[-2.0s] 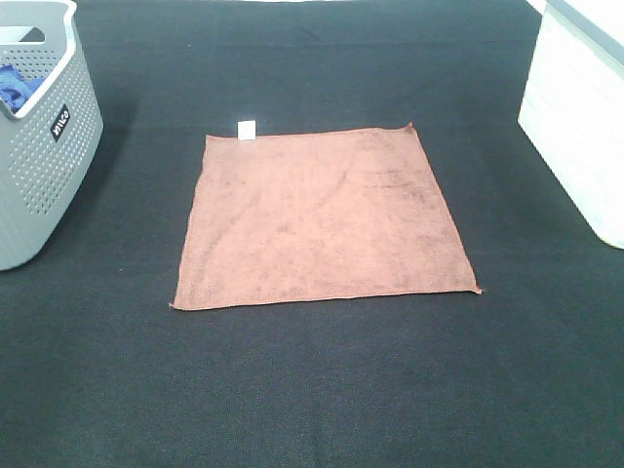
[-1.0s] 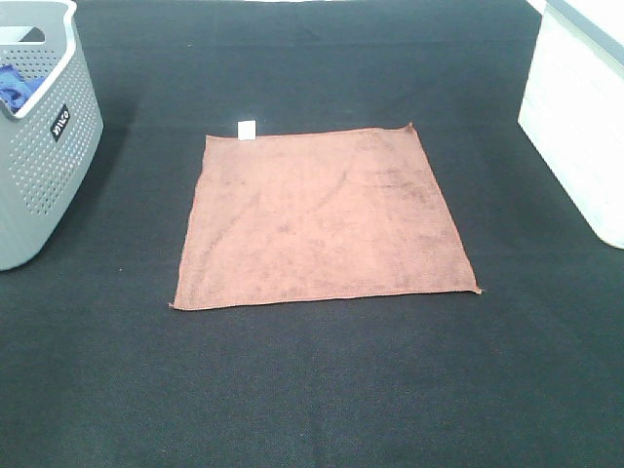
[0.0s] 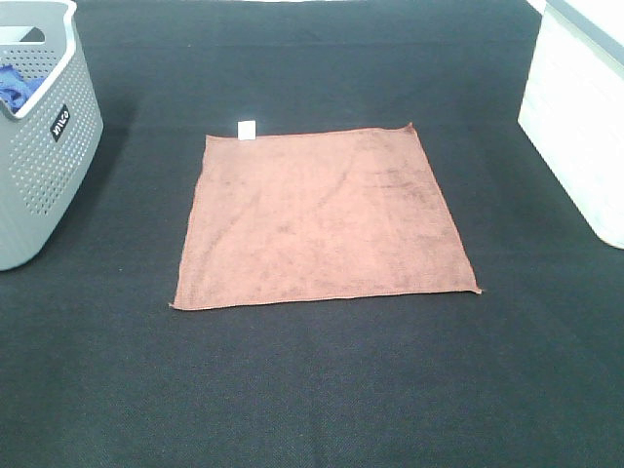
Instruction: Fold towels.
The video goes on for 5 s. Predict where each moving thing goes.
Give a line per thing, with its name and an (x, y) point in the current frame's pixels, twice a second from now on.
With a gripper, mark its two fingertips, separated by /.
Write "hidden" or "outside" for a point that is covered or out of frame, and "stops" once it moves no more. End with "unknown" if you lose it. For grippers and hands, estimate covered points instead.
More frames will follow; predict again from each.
left gripper: outside outside outside outside outside outside outside (110, 244)/(55, 279) (205, 248)/(157, 276) (209, 248)/(162, 273) (229, 254)/(182, 277)
right gripper: outside outside outside outside outside outside outside (547, 216)/(610, 233) (487, 221)/(558, 237) (456, 233)/(516, 248) (430, 243)/(484, 262)

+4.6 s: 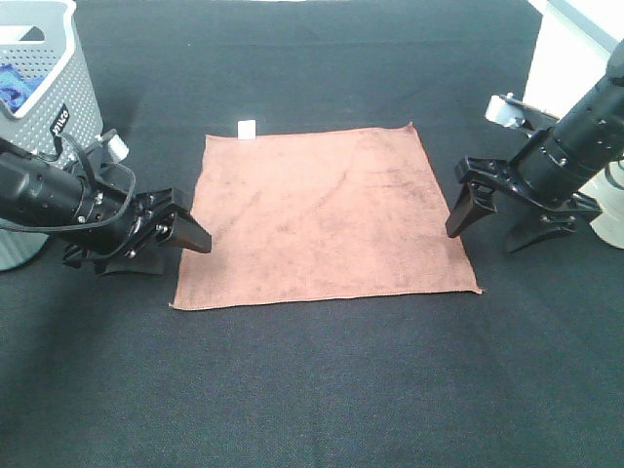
orange towel: (321, 218) (323, 218) (327, 218) (320, 237) (305, 269) (301, 239) (298, 203) (298, 200) (298, 203) (285, 200) (264, 196)
left gripper: (210, 249)/(163, 272) (233, 255)/(187, 278) (230, 275)/(211, 284) (204, 313)/(198, 317) (165, 362)/(158, 367) (186, 277)/(180, 281) (198, 187)/(193, 191) (219, 170)/(184, 179) (212, 187)/(155, 203) (190, 187)/(142, 202) (169, 173)/(141, 182)
right gripper: (449, 235)/(508, 251) (426, 245)/(478, 264) (434, 259)/(453, 267) (444, 287)/(450, 289) (454, 324)/(460, 327) (433, 243)/(439, 246) (412, 167)/(417, 170) (391, 154)/(423, 166) (390, 169)/(440, 187) (394, 178)/(447, 197) (394, 178)/(447, 197)

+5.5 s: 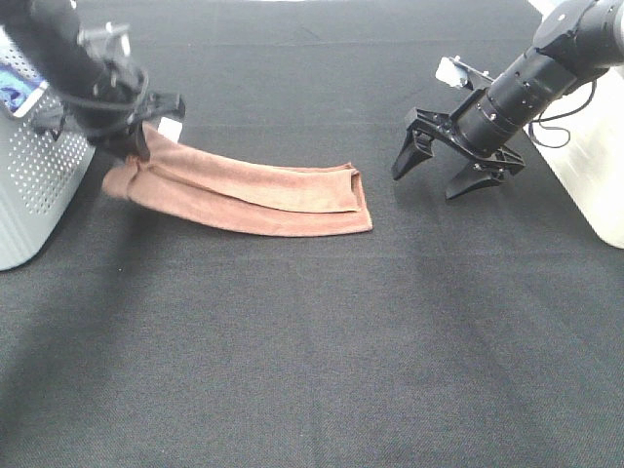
orange towel: (241, 191) (285, 194) (302, 199) (304, 199) (304, 199) (310, 199) stops
left gripper: (147, 157)/(140, 161) (253, 142)/(246, 146) (328, 175)/(308, 180) (369, 115)/(320, 133) (286, 80)/(242, 103) (268, 95)/(224, 116) (243, 49)/(193, 62) (192, 22)/(127, 18) outside outside outside
right gripper: (395, 178)/(448, 197) (395, 180)/(448, 199) (394, 181)/(447, 201) (385, 172)/(435, 197) (322, 148)/(361, 178) (331, 159)/(369, 191) (379, 134)/(427, 164) (448, 106)/(513, 126) (535, 153)/(593, 167) (579, 209)/(622, 224) outside

